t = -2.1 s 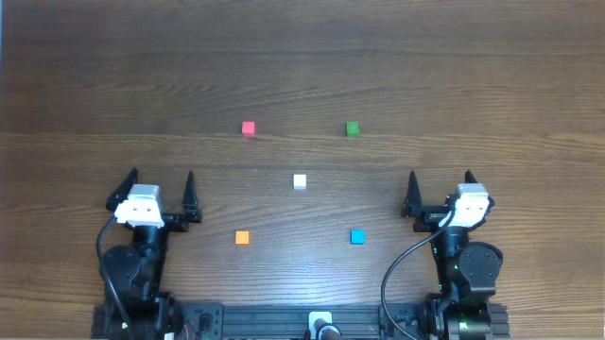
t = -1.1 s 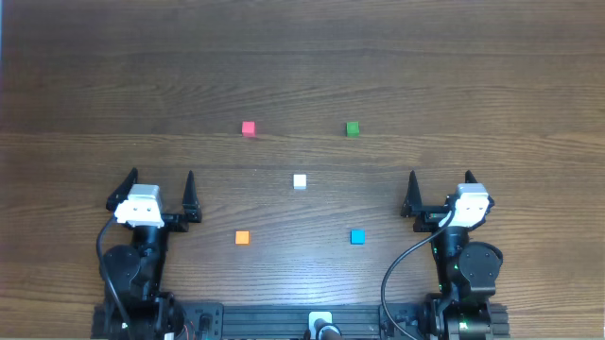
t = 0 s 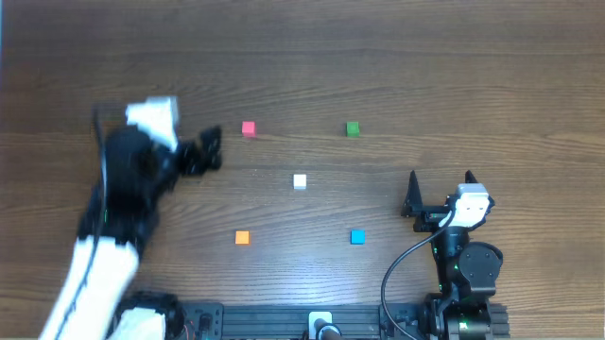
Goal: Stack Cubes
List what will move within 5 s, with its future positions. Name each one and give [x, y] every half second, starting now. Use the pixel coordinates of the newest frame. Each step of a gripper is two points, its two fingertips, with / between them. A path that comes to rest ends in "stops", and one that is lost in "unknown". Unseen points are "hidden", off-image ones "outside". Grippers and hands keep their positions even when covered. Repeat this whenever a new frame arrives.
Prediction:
robot's left gripper: [172, 132]/[217, 130] [220, 103]/[263, 102] [233, 129]/[270, 129] [235, 131]/[265, 132] [241, 133]/[259, 133] [245, 136]/[254, 136] [278, 148]/[289, 148] [305, 180]/[315, 180] [298, 178]/[308, 177] stops

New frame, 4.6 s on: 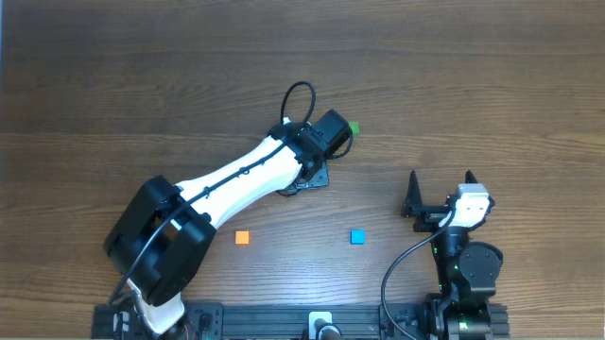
robot's left gripper: [297, 179]/[306, 178] [296, 180]/[306, 179] [296, 182]/[307, 180] [281, 184]/[323, 179] [257, 163]/[307, 157] [227, 223]/[273, 222] [226, 234]/[266, 233] [231, 239]/[264, 237] [242, 240]/[255, 239] [244, 239]/[254, 238] [286, 176]/[297, 175]

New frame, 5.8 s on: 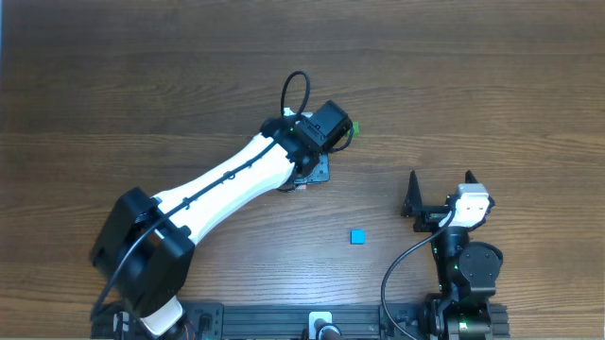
robot's left gripper: [299, 172]/[309, 171] [299, 176]/[309, 175] [298, 177]/[308, 177] [297, 176]/[307, 175] [296, 177]/[306, 177] [281, 180]/[324, 177] [264, 129]/[311, 118] [120, 74]/[166, 53] [93, 145]/[151, 139] [116, 158]/[173, 160] [145, 170]/[194, 173]

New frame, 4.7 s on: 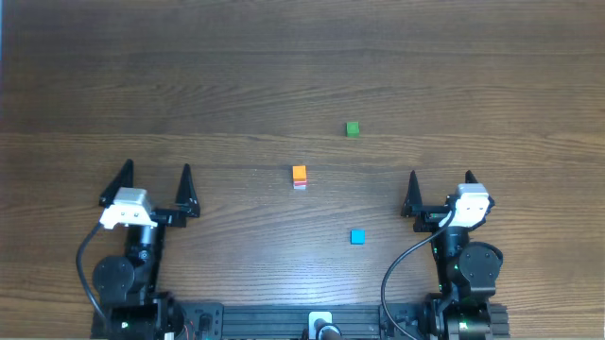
robot's left gripper: [131, 161]/[185, 165] [145, 170]/[194, 173] stops
robot's right gripper: [414, 173]/[465, 172] [414, 173]/[465, 172] [414, 173]/[465, 172] [422, 165]/[473, 166] [427, 128]/[487, 122] [361, 92]/[411, 85] [327, 122]/[370, 117] [334, 130]/[375, 129] [335, 128]/[369, 128] [341, 131]/[365, 130] [349, 131]/[357, 131]

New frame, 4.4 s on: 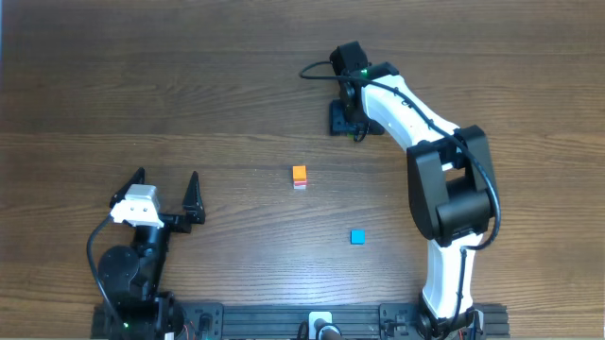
robot's right gripper: [340, 129]/[366, 128] [347, 131]/[358, 131] [350, 130]/[357, 130] [306, 137]/[313, 136] [287, 166]/[295, 165] [298, 173]/[306, 172] stops

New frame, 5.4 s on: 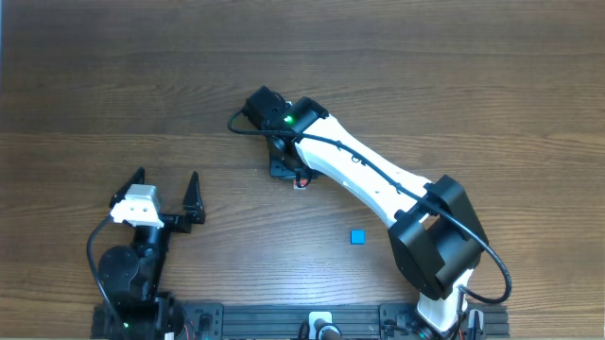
robot's right gripper: [296, 170]/[304, 170] [291, 171]/[308, 170] [277, 170]/[321, 169] [323, 210]/[372, 207] [336, 236]/[380, 238] [344, 236]/[377, 237] [352, 236]/[366, 237] [355, 237]/[364, 237] [337, 187]/[345, 187] [309, 161]/[317, 161] [296, 159]/[304, 159]

